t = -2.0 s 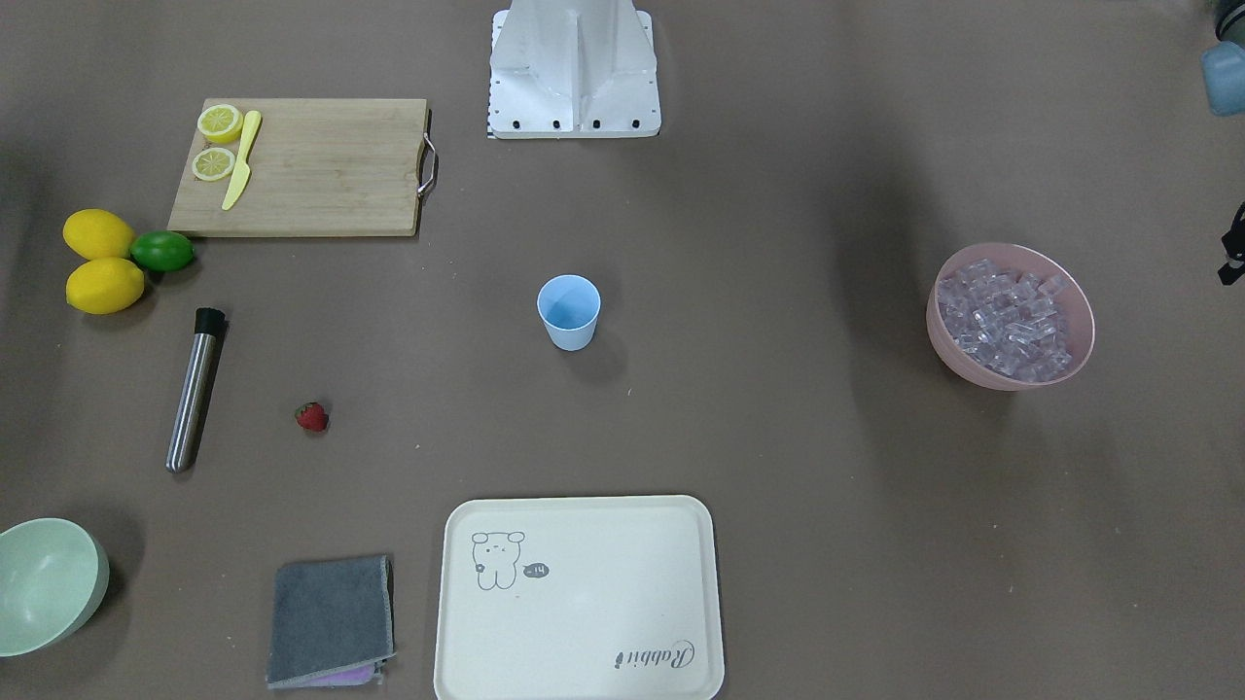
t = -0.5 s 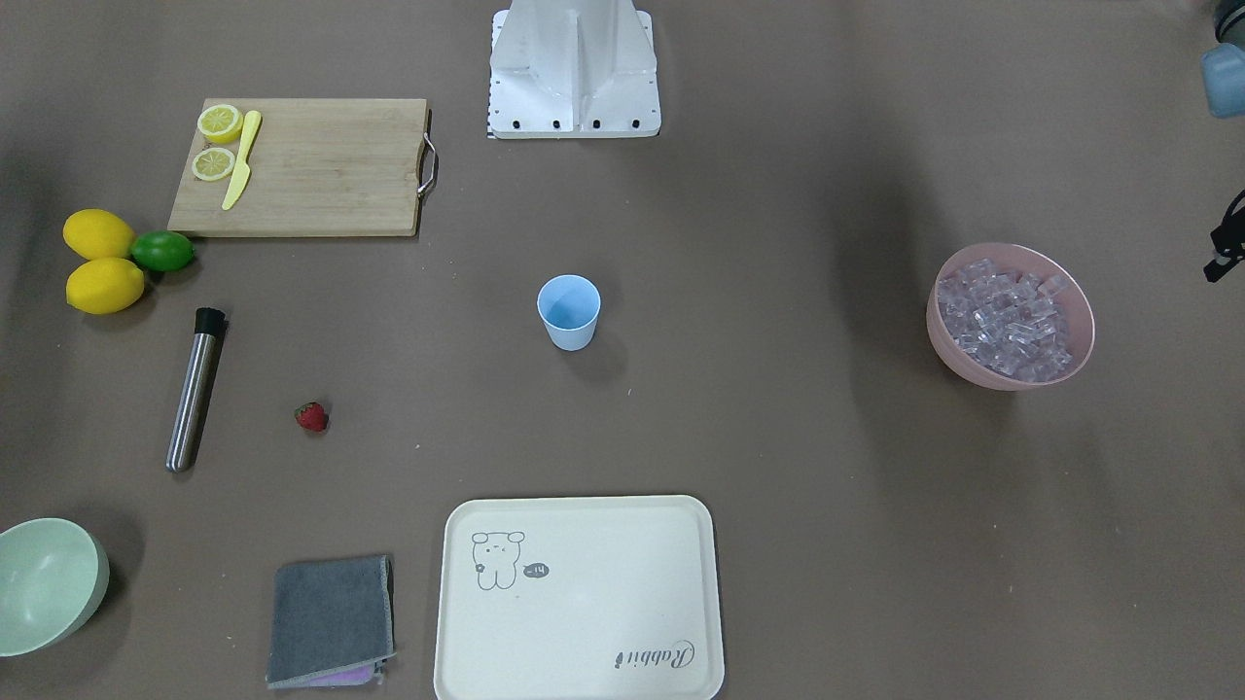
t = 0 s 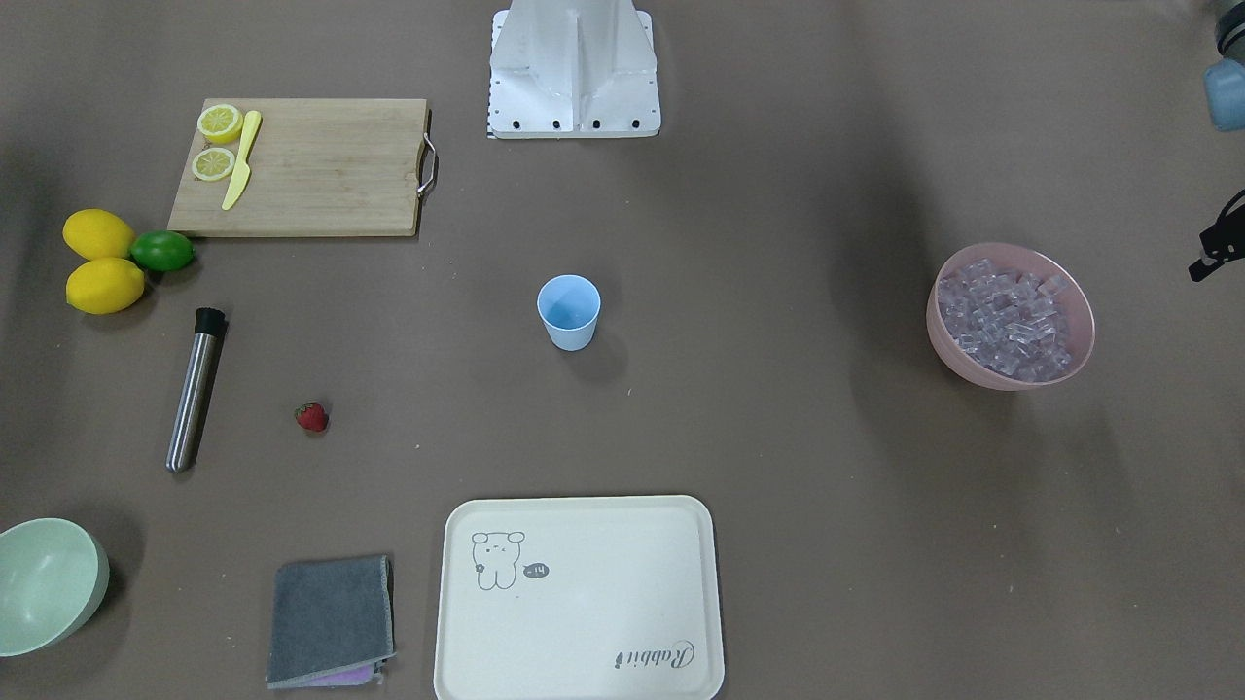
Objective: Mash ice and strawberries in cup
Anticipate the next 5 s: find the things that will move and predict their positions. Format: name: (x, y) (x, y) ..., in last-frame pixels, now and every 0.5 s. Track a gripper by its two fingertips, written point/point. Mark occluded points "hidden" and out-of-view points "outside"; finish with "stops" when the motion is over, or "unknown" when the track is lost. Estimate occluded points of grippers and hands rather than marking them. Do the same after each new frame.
robot's left gripper: outside/(1197, 279) outside/(1227, 295) outside/(1232, 301) outside/(1233, 302) outside/(1233, 301) outside/(1231, 300) outside/(1220, 295) (1222, 294)/(1146, 285) (1144, 289)/(1065, 285) (1090, 311)/(1013, 306) (1073, 321)/(1002, 316)

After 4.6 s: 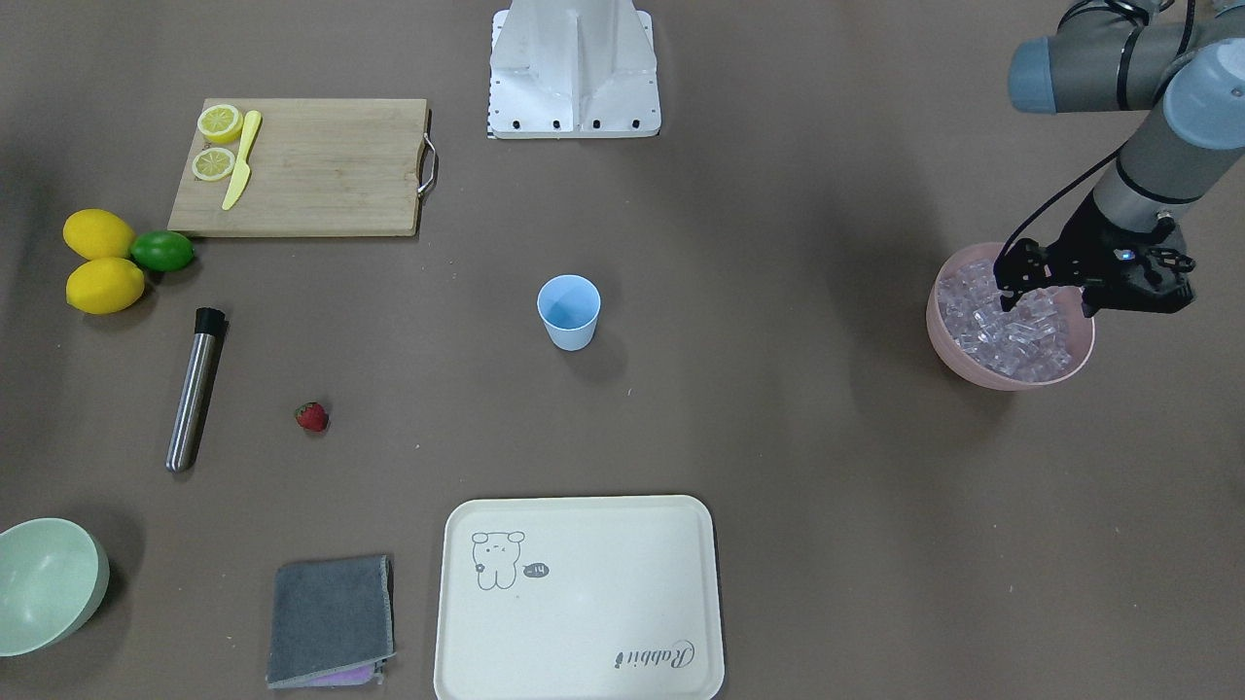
robot's left gripper: (1082, 315)/(1006, 309) (1073, 324)/(1004, 319) (1076, 328)/(1005, 322) (1074, 331)/(999, 324) (1073, 331)/(1000, 325) (1071, 331)/(998, 325) (1068, 333)/(998, 327) (1054, 334)/(1008, 330) (1046, 333)/(1008, 330) (1040, 333)/(1014, 331) (1054, 331)/(1031, 329)

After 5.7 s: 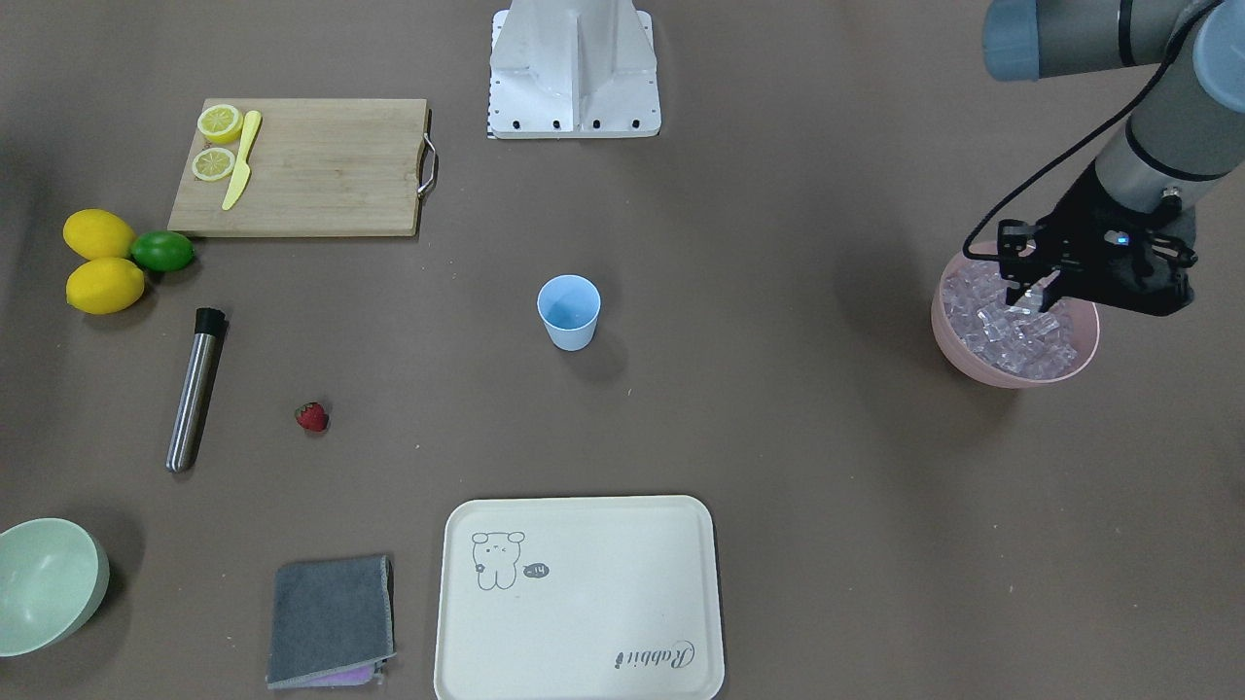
clear ice cube: (1027, 303) (877, 300) (727, 296) (619, 294) hidden hidden hidden hidden hidden hidden hidden
robot's left gripper: (1030, 307)/(1004, 301) (797, 308)/(775, 300) (670, 295)/(649, 287) (607, 297)/(586, 291) (573, 283)/(553, 276) (580, 299)/(559, 294) (595, 298)/(535, 284) (698, 274)/(621, 263) (955, 303)/(868, 304) (1066, 307)/(982, 311) (1064, 330)/(992, 331)

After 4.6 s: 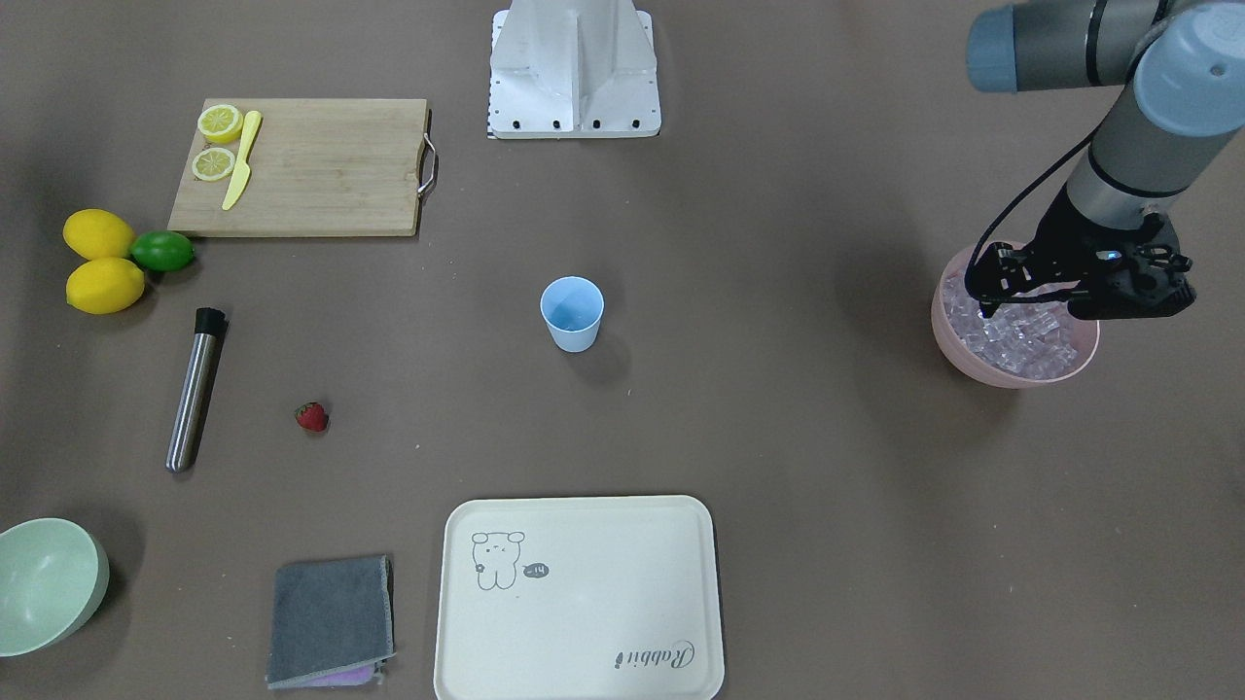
clear ice cube: (1000, 332) (1000, 332) (1000, 332) (1000, 332) (1000, 332) (1001, 334) (1008, 334) (1028, 332) (1051, 329) (1011, 325) (902, 330)
robot's left gripper: (1069, 312)/(989, 315) (1054, 331)/(984, 331) (1027, 325)/(973, 325) (1031, 329)/(978, 327) (1031, 331)/(982, 330) (1026, 333)/(983, 332) (1018, 337)/(985, 336) (1007, 331)/(986, 329) (1062, 332)/(1039, 330) (1052, 331)/(1029, 328) (911, 338)/(889, 334)

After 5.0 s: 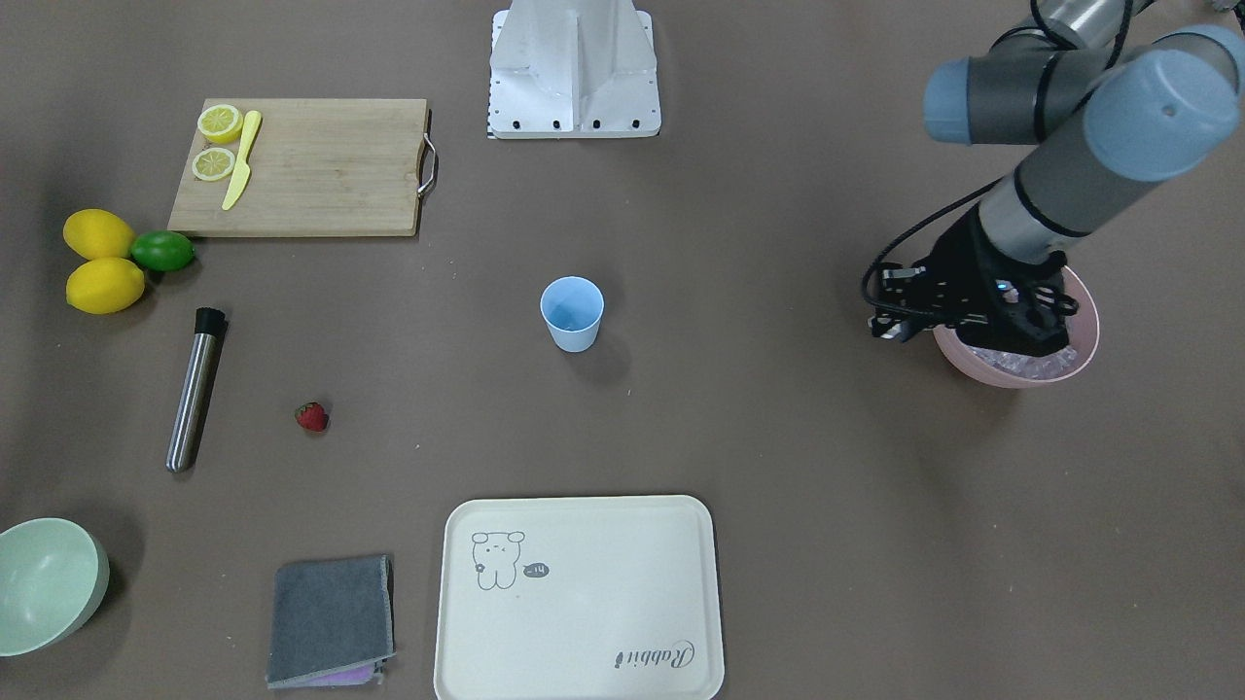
clear ice cube: (893, 331) (733, 321) (643, 310) (592, 300) hidden hidden hidden hidden hidden hidden hidden
robot's left gripper: (894, 338)/(872, 334) (724, 334)/(704, 330) (611, 297)/(591, 293) (583, 302)/(563, 298) (586, 311)/(563, 306) (617, 306)/(549, 292) (773, 289)/(697, 283) (1018, 275)/(931, 268) (1116, 270)/(1031, 261) (1158, 276)/(1075, 253) (1132, 298)/(1059, 267)

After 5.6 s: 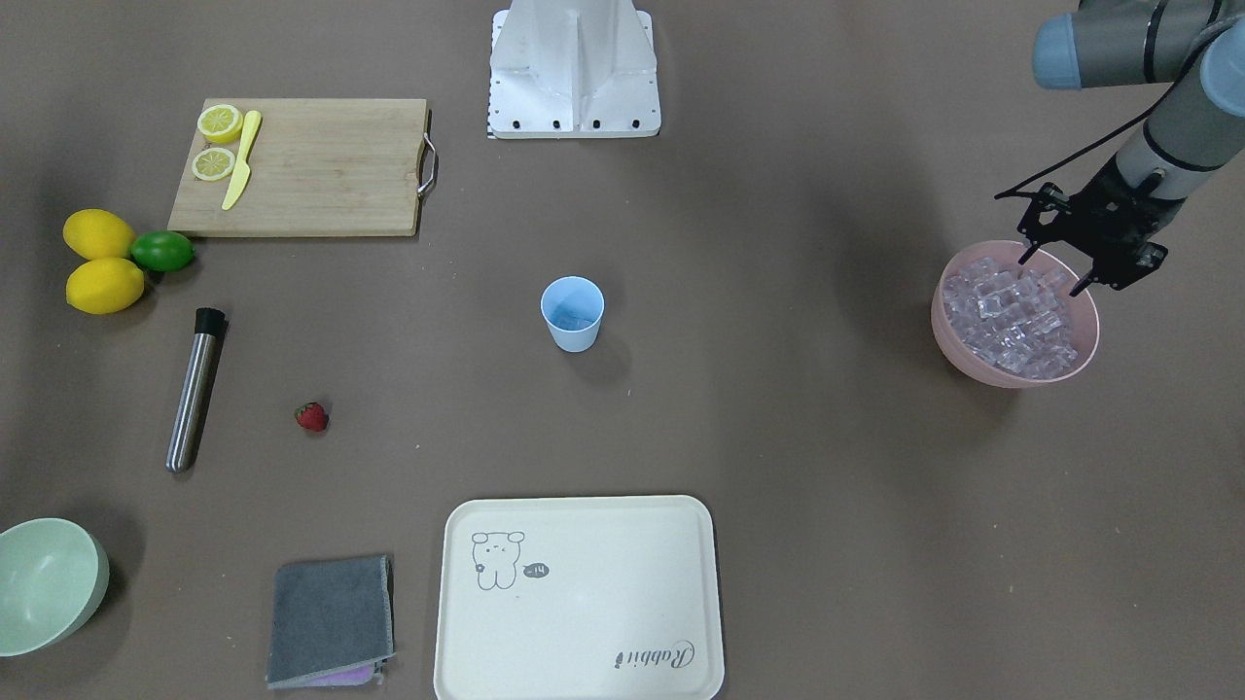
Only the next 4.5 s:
clear ice cube: (1052, 278) (1052, 278) (1052, 278) (1052, 278) (1055, 279) (1058, 281) (1056, 288) (1006, 302) (796, 286) (644, 274)
robot's left gripper: (1073, 293)/(1026, 263) (1068, 290)/(1026, 260) (1069, 291)/(1031, 264) (1070, 298)/(1035, 271) (1065, 295)/(1039, 276) (1061, 292)/(1047, 281) (1106, 304)/(1089, 293) (1012, 319)/(994, 308) (762, 317)/(745, 310) (621, 278)/(604, 272)

